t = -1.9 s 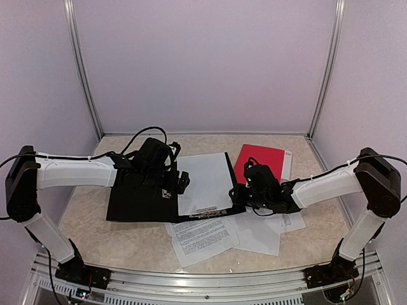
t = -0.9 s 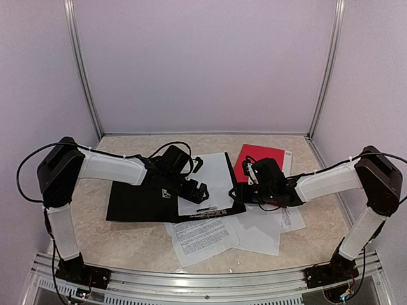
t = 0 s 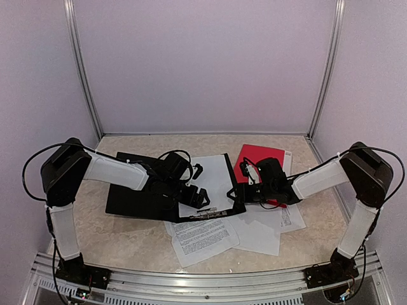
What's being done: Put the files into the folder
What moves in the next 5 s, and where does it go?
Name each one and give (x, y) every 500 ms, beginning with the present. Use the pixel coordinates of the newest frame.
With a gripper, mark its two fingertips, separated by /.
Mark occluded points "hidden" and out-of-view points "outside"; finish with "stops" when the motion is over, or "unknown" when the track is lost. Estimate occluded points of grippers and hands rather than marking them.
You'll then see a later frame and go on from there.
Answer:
robot's right gripper: (228, 194)/(236, 195) (227, 197)/(234, 197) (228, 197)/(233, 197) (228, 196)/(231, 196) (235, 200)/(236, 200) (237, 200)/(237, 200) (235, 193)/(235, 193) (231, 202)/(231, 202) (233, 203)/(233, 203) (233, 202)/(233, 202) (227, 197)/(228, 197)

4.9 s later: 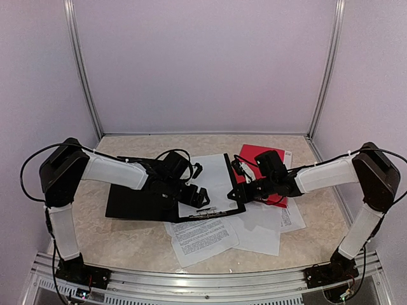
robot's left gripper: (190, 197)/(209, 202) (190, 187)/(211, 192) (183, 210)/(196, 218) (189, 209)/(197, 216) (192, 208)/(199, 215) (189, 211)/(197, 222) (189, 209)/(193, 220) (191, 215)/(193, 221) (192, 216)/(193, 218) (194, 216)/(194, 217) (198, 211)/(198, 213)
robot's right gripper: (228, 197)/(228, 197) (224, 200)/(225, 200) (219, 201)/(220, 200) (219, 200)/(220, 200) (224, 205)/(224, 205) (226, 208)/(226, 208) stops

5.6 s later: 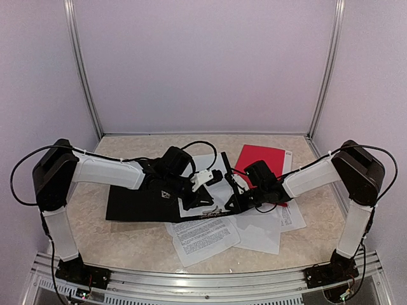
robot's left gripper: (211, 200)/(212, 204) (204, 201)/(207, 213) (200, 203)/(202, 216) (203, 207)/(205, 219) (205, 210)/(206, 219) (205, 211)/(206, 218) (205, 208)/(206, 218) (206, 207)/(207, 218) (206, 209)/(207, 220) (206, 207)/(207, 218) (202, 207)/(204, 219)
robot's right gripper: (226, 207)/(226, 207) (226, 207)/(226, 207) (226, 207)/(226, 207) (226, 207)/(226, 207) (226, 207)/(226, 207) (225, 207)/(226, 207) (225, 207)/(225, 207) (225, 207)/(225, 207) (224, 207)/(225, 207) (222, 199)/(225, 198) (217, 201)/(223, 199)

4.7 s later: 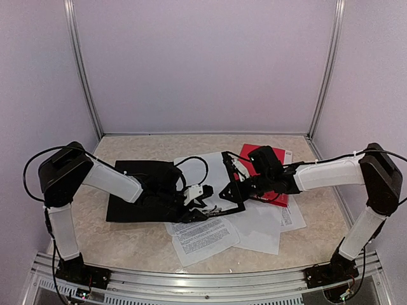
robot's right gripper: (220, 196)/(224, 194) (215, 203)/(221, 200) (212, 205)/(217, 203) (214, 206)/(217, 205) (216, 207)/(217, 206) (217, 205)/(217, 205) (217, 205)/(217, 205) (217, 205)/(217, 205) (220, 204)/(220, 204) (224, 205)/(224, 205) (223, 206)/(223, 206)

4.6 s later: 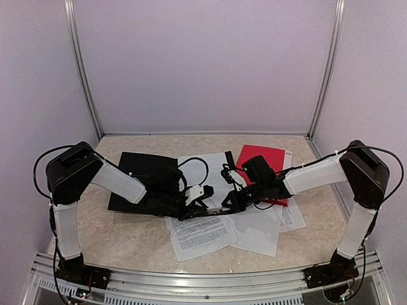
robot's left gripper: (207, 209)/(207, 214) (206, 208)/(207, 214) (206, 208)/(206, 213) (205, 208)/(206, 213) (204, 207)/(205, 212) (204, 207)/(205, 212) (204, 207)/(205, 212) (205, 207)/(206, 212) (206, 208)/(207, 213) (205, 203)/(208, 214) (198, 184)/(206, 202)
robot's right gripper: (224, 205)/(224, 205) (223, 207)/(223, 207) (223, 207)/(223, 207) (223, 208)/(223, 208) (222, 207)/(222, 207) (223, 209)/(223, 209) (223, 209)/(223, 208) (225, 209)/(225, 209) (226, 211)/(231, 208) (234, 192)/(243, 188) (240, 203)/(250, 200)

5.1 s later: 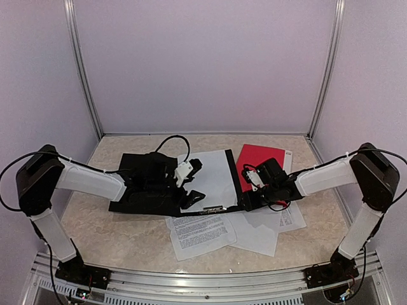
black clip folder: (176, 184) (178, 183) (188, 184) (192, 189) (193, 194) (195, 198) (198, 203) (200, 205) (202, 206) stops
white paper sheet: (205, 180) (207, 181) (217, 182) (220, 188) (220, 195) (220, 202) (222, 212) (223, 217) (224, 218) stops
printed text sheet: (201, 230) (199, 231) (201, 233) (197, 235) (194, 237) (188, 242) (181, 247) stops
robot's left gripper: (193, 180)/(204, 196) (162, 170)/(183, 180) (159, 172)/(182, 175) (172, 183)/(192, 187) (176, 185)/(189, 189) (182, 189)/(189, 192) (186, 195)/(192, 199) (187, 195)/(193, 200) (188, 195)/(194, 200) stops
robot's right gripper: (238, 204)/(248, 201) (237, 200)/(238, 200) (247, 203)/(247, 203) (243, 211)/(244, 212) (251, 180)/(265, 182) (250, 170)/(264, 170) (215, 175)/(224, 173) (203, 182)/(208, 180) (201, 189)/(205, 188) stops

